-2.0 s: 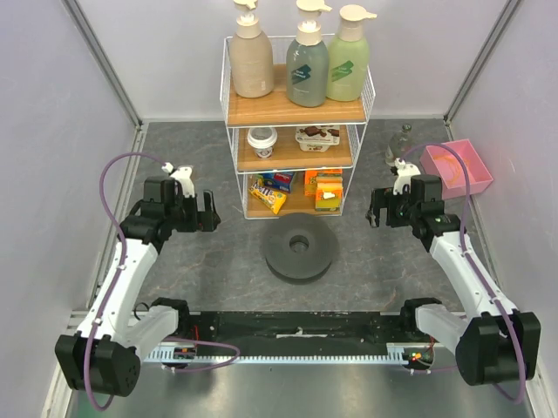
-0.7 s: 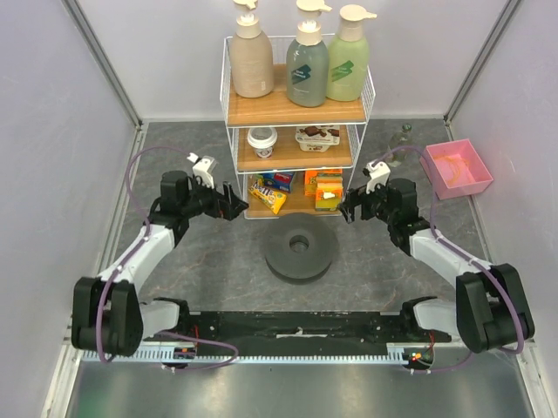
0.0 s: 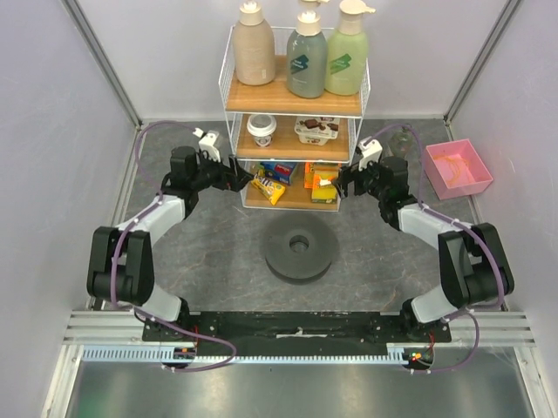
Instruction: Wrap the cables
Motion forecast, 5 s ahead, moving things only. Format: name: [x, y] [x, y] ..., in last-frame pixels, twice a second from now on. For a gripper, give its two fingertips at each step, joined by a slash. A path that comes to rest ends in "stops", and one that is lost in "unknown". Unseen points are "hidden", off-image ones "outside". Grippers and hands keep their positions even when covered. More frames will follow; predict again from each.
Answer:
white wire shelf rack with groceries: [295, 113] [297, 98] [298, 89] stops
dark grey spool: [299, 247] [299, 247] [299, 247] [299, 247] [299, 247] [299, 247] [299, 247] [284, 247] [277, 244] stops
robot's left gripper: [234, 171]/[253, 176] [238, 155]/[257, 160] [239, 144]/[258, 147] [220, 141]/[240, 142] [219, 169]/[237, 176] [244, 211]/[257, 217] [251, 224]/[264, 225] [237, 209]/[251, 208] [236, 201]/[250, 201] [235, 191]/[250, 197] [253, 197]/[269, 210]
robot's right gripper: [334, 180]/[356, 169] [336, 157]/[358, 147] [335, 143]/[357, 133] [342, 144]/[365, 133] [346, 178]/[368, 170] [328, 225]/[346, 225] [309, 238]/[327, 239] [272, 232]/[289, 233] [331, 193]/[352, 190] [465, 168]/[492, 174] [468, 167]/[490, 177]

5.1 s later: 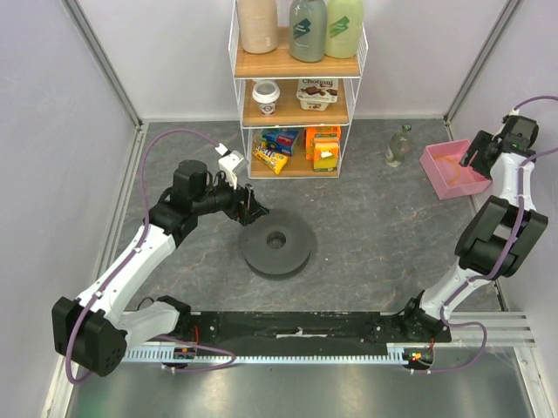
thin yellow cable: [452, 168] [452, 168] [452, 168] [452, 168] [452, 168] [452, 168] [454, 165] [467, 151] [485, 131] [502, 110] [500, 109]
robot's right gripper: [465, 165]/[486, 176] [457, 172]/[472, 180] [462, 170]/[464, 171] [466, 158]/[466, 158] [480, 129]/[494, 136] [456, 169]/[470, 175] [466, 168]/[466, 168] [510, 104]/[510, 104] [548, 56]/[548, 56] outside outside

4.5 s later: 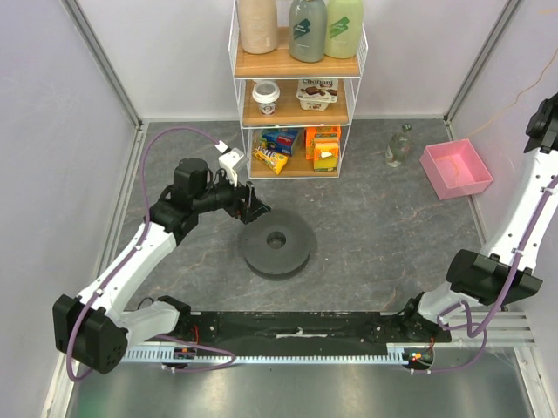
thin yellow cable: [504, 108] [500, 109] [494, 110] [478, 110] [462, 111] [447, 115] [437, 116] [428, 117] [432, 116] [422, 87] [368, 105]
robot's left gripper: [254, 194]/[270, 208] [254, 194]/[270, 208] [261, 185]/[276, 202] [345, 137]/[354, 164] [421, 126]/[429, 153] [441, 126]/[449, 151] [448, 137]/[448, 137] [442, 119]/[442, 119] [442, 93]/[442, 93] [431, 60]/[431, 60] [395, 15]/[395, 15]
robot's right gripper: outside outside outside outside [507, 53]/[507, 53] [470, 91]/[470, 91] [446, 106]/[453, 105] [473, 123]/[499, 119] [472, 163]/[498, 159] [464, 176]/[489, 171] [454, 176]/[479, 168]

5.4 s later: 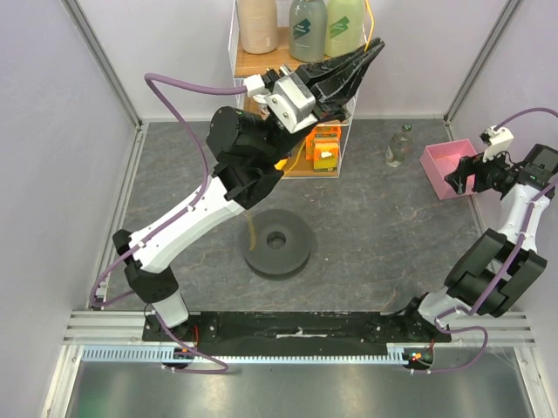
thin yellow cable: [307, 135] [307, 167] [169, 157] [195, 225] [226, 242] [243, 233] [258, 222] [260, 217] [257, 205] [252, 203] [250, 208]
robot's left gripper: [384, 40]/[384, 40] [283, 101]/[283, 101] [189, 105]/[189, 105] [251, 232]/[251, 232] [262, 242]/[262, 242] [267, 220]/[267, 220] [270, 208]/[270, 208] [268, 199]/[268, 199] [229, 167]/[245, 182] [208, 166]/[224, 183] [233, 179]/[237, 199]
robot's right gripper: [446, 177]/[470, 168] [428, 161]/[452, 149] [408, 160]/[430, 145] [373, 187]/[389, 177] [329, 211]/[340, 192] [293, 234]/[299, 207] [286, 220]/[292, 201] [288, 204]/[288, 204] [277, 188]/[277, 188] [271, 180]/[271, 180] [275, 198]/[275, 198]

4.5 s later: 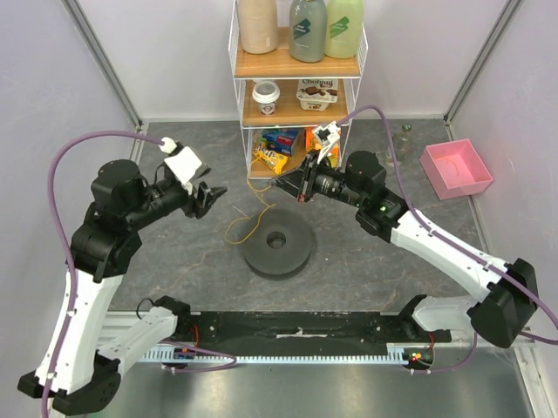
thin yellow cable: [251, 202] [250, 209] [248, 215] [247, 221] [247, 224] [247, 227] [270, 230] [307, 224] [322, 186] [329, 177] [367, 176]
robot's left gripper: [212, 170]/[227, 187] [234, 178]/[238, 198] [257, 196]/[256, 210] [260, 202]/[259, 213] [255, 205]/[253, 217] [258, 205]/[256, 214] [238, 178]/[245, 197] [259, 186]/[265, 199] [263, 226]/[266, 239] [265, 226]/[268, 238] [290, 234]/[289, 255]
robot's right gripper: [271, 181]/[271, 181] [274, 200]/[274, 200] [264, 210]/[264, 210] [261, 214]/[261, 214] [259, 220]/[259, 220] [257, 223]/[257, 223] [319, 187]/[319, 187] [370, 201]/[370, 201] [379, 159]/[379, 159] [373, 157]/[373, 157] [434, 149]/[434, 149]

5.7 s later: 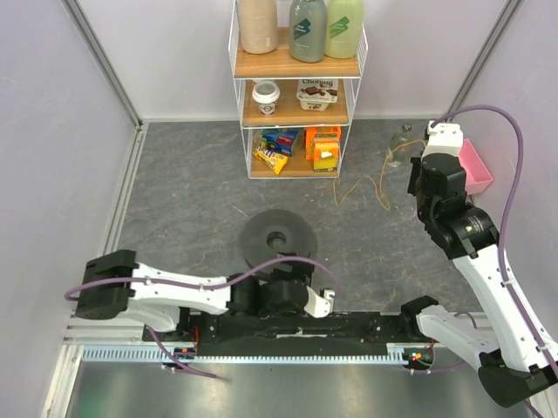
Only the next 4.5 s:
dark grey spool: [277, 244] [277, 244] [288, 244] [300, 234] [290, 253] [291, 260] [294, 256] [296, 255] [294, 256] [291, 257]
thin yellow cable: [381, 177] [380, 182] [379, 187] [376, 192] [357, 196] [333, 209] [328, 216] [325, 223] [321, 228] [321, 228]
robot's left gripper: [295, 254]/[293, 283] [281, 248]/[283, 269] [273, 245]/[273, 245] [292, 226]/[292, 226] [272, 245]/[272, 245] [277, 249]/[277, 249] [277, 239]/[281, 249] [278, 237]/[282, 247] [275, 232]/[280, 246] [277, 225]/[282, 240]
robot's right gripper: [424, 167]/[424, 167] [421, 170]/[421, 170] [418, 169]/[418, 169] [412, 170]/[412, 170] [371, 179]/[371, 179] [342, 204]/[342, 204] [331, 219]/[331, 219] [320, 226]/[320, 226] [313, 232]/[313, 232] [310, 230]/[310, 230]

